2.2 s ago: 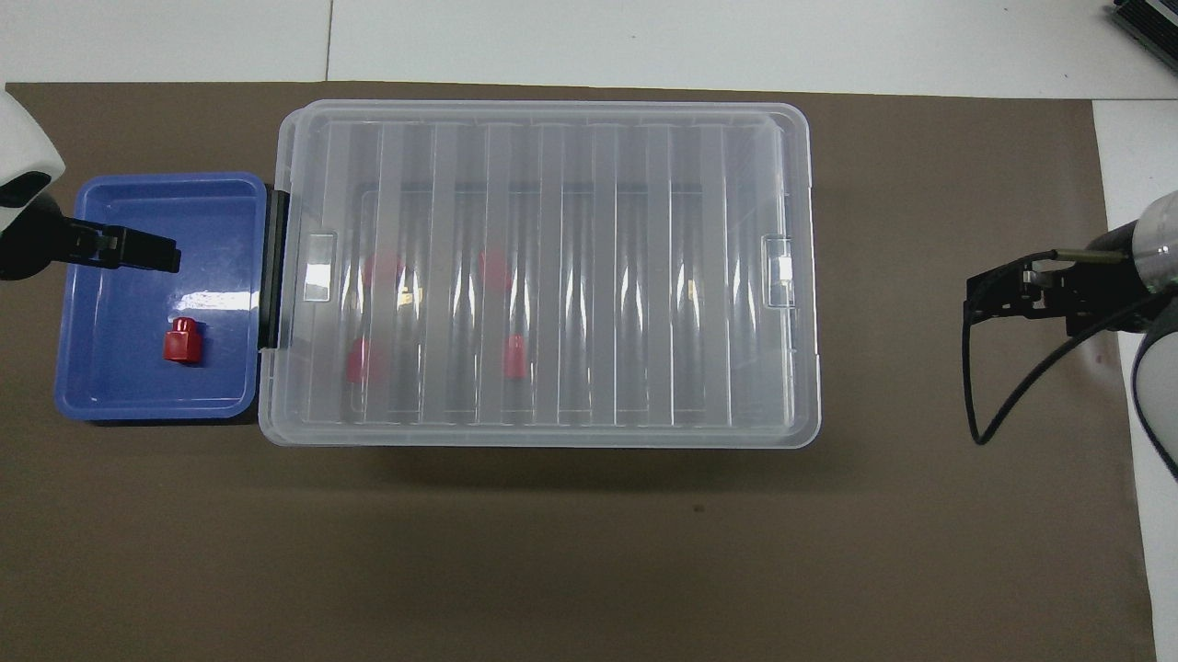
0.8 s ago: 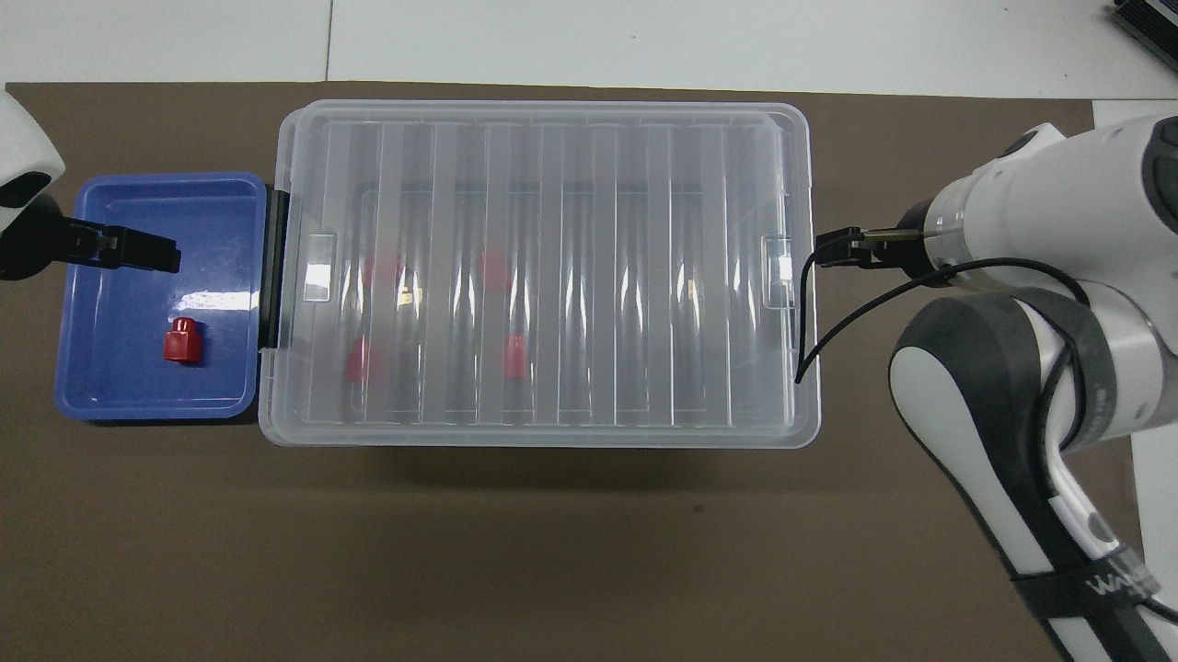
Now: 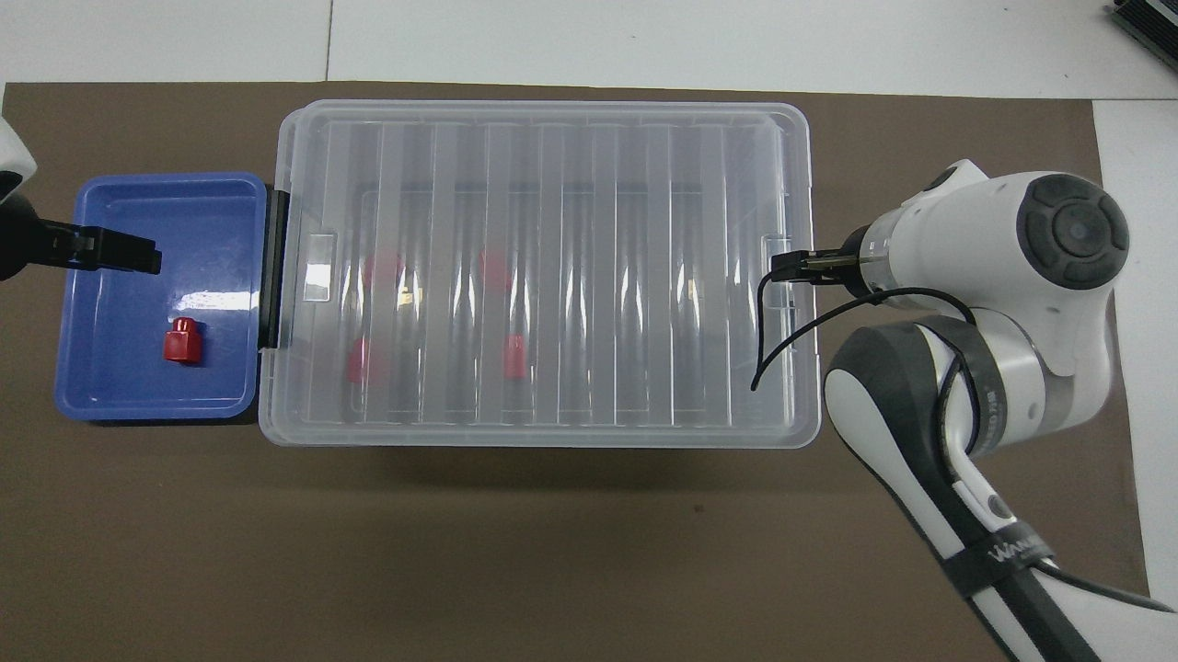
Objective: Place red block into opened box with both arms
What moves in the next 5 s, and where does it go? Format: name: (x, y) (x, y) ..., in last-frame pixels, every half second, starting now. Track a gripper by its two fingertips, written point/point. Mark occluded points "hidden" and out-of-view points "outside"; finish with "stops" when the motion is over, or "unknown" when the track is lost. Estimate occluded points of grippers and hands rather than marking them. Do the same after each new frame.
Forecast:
clear ribbed plastic lid: (543, 272) (579, 272) (654, 273) (703, 274) (730, 274) (742, 274) stops
small red block: (182, 340) (182, 340) (182, 340) (182, 340) (182, 340) (181, 339) (159, 319) (201, 264) (330, 266) (410, 281) hidden
robot's left gripper: (148, 259)/(53, 252) (82, 299)/outside (123, 292)/(37, 296) (186, 318)/(116, 316) (207, 346)/(141, 344) (204, 352)/(160, 351) (174, 339)/(149, 342) (206, 256)/(185, 276) (389, 240)/(371, 262) (442, 305)/(422, 318) (441, 319)/(421, 329)
robot's right gripper: (860, 273)/(786, 274) (897, 283)/(823, 284) (971, 277)/(896, 286) (1015, 274)/(942, 289) (1049, 276)/(977, 293) (1055, 276)/(982, 294) (1048, 267)/(970, 275) (1025, 266)/(939, 252) (1076, 270)/(981, 252) (1079, 300)/(983, 283) (1095, 293)/(996, 278)

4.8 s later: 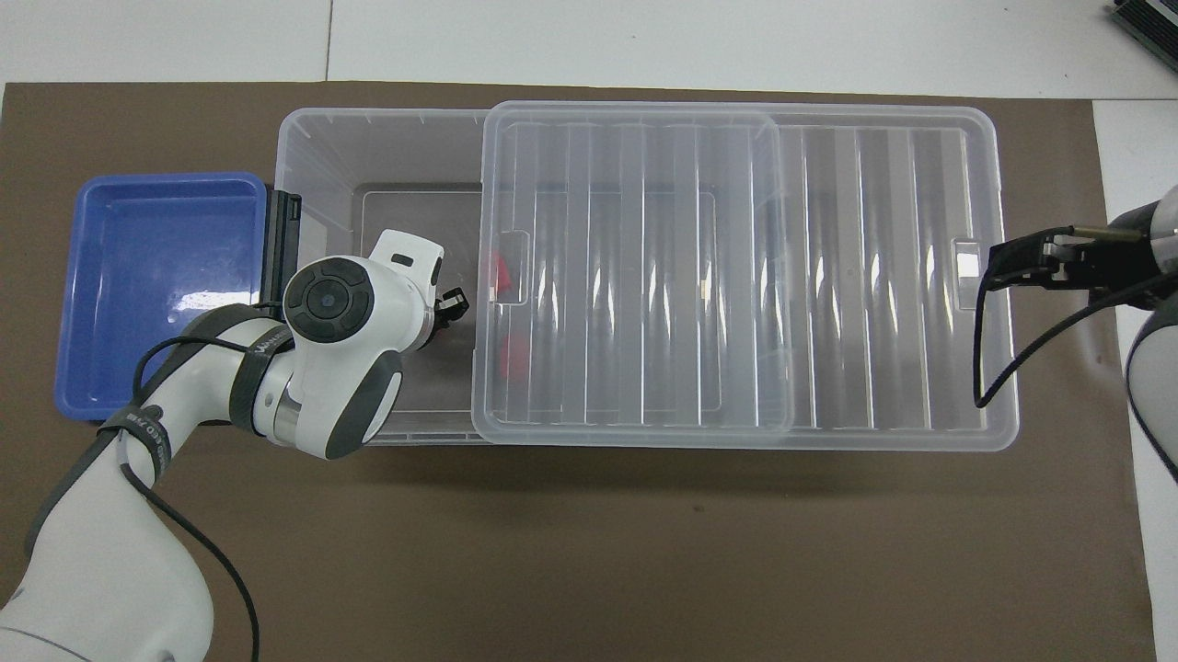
clear ribbed plastic lid: (744, 274) (744, 274) (744, 274) (744, 274) (744, 274) (744, 274) (728, 274) (686, 274) (600, 272) (570, 272) (558, 272)
robot's left gripper: (440, 317)/(420, 328) (440, 318)/(419, 328) (445, 283)/(388, 314) (368, 287)/(286, 305) (183, 299)/(96, 293) (81, 314)/outside (124, 293)/(31, 280) (110, 293)/(13, 280) (132, 291)/(37, 275) stops
robot's right gripper: (1093, 296)/(994, 280) (1087, 293)/(991, 276) (1085, 297)/(990, 281) (1067, 276)/(1028, 268) (1062, 267)/(1061, 267) (1054, 280)/(1053, 280) (1017, 284)/(1017, 283) (964, 293)/(963, 293) (864, 302)/(863, 302) (840, 312)/(839, 312) (834, 311)/(833, 311)

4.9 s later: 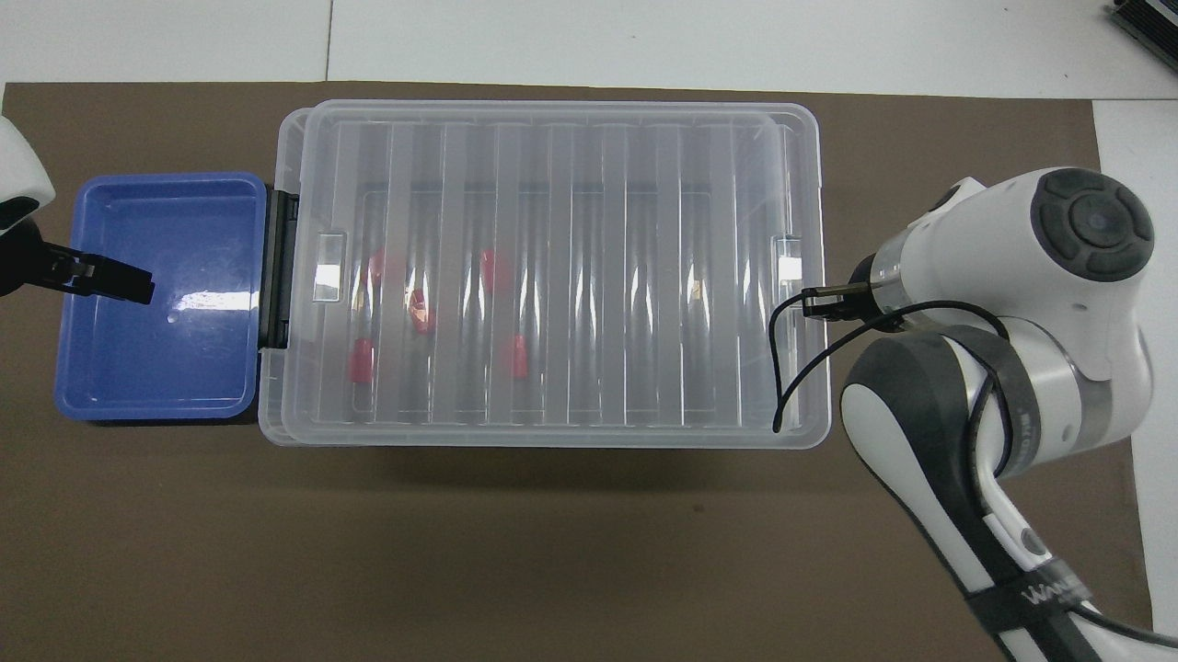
robot's left gripper: (140, 289)/(45, 273) (138, 289)/(42, 273) (134, 289)/(38, 274) (129, 289)/(33, 275) (129, 289)/(33, 275) (129, 289)/(33, 275) (128, 289)/(32, 275) (128, 289)/(32, 275) (128, 289)/(32, 275) (128, 289)/(32, 275) (100, 287)/outside
robot's right gripper: (831, 314)/(830, 314) (872, 305)/(872, 305) (933, 307)/(932, 307) (888, 295)/(887, 294) (858, 306)/(857, 305) (832, 314)/(831, 314) (815, 319)/(814, 319) (856, 315)/(855, 315) (947, 316)/(946, 316) (1062, 299)/(1000, 291) (1102, 310)/(997, 297)

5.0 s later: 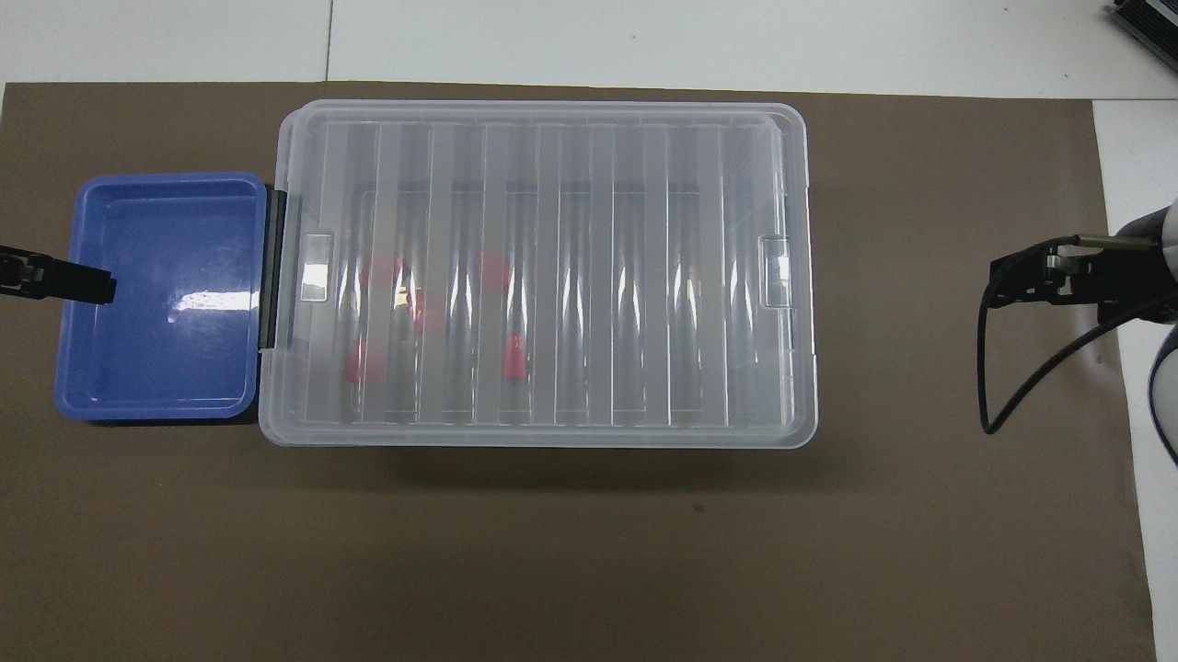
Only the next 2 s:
robot's right gripper: (1102, 310)/(997, 296) (1084, 321)/(982, 307) stops

